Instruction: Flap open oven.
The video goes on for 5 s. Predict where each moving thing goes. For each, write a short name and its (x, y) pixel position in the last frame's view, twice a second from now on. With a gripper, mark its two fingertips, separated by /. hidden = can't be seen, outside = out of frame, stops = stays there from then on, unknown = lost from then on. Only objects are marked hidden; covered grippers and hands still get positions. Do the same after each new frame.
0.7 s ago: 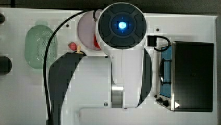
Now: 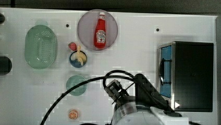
blue oven door with black handle: (166, 71) (166, 71) (166, 71) (166, 71) (166, 71) (166, 71) (165, 71) (163, 71) (159, 71) (153, 71) (148, 70)
gripper: (133, 105)/(118, 87) (129, 92)/(124, 85) (141, 90)/(136, 85) (163, 77)/(157, 75) (171, 76)/(165, 75) (173, 78)/(167, 77) (171, 73)/(166, 73) (167, 72)/(161, 71) (157, 69)/(152, 70) (145, 70)/(140, 70) (137, 72)/(133, 72)

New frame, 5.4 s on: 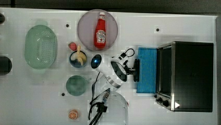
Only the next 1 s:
gripper: (135, 73)/(131, 74) (130, 72)/(126, 71) (121, 57)/(117, 54)

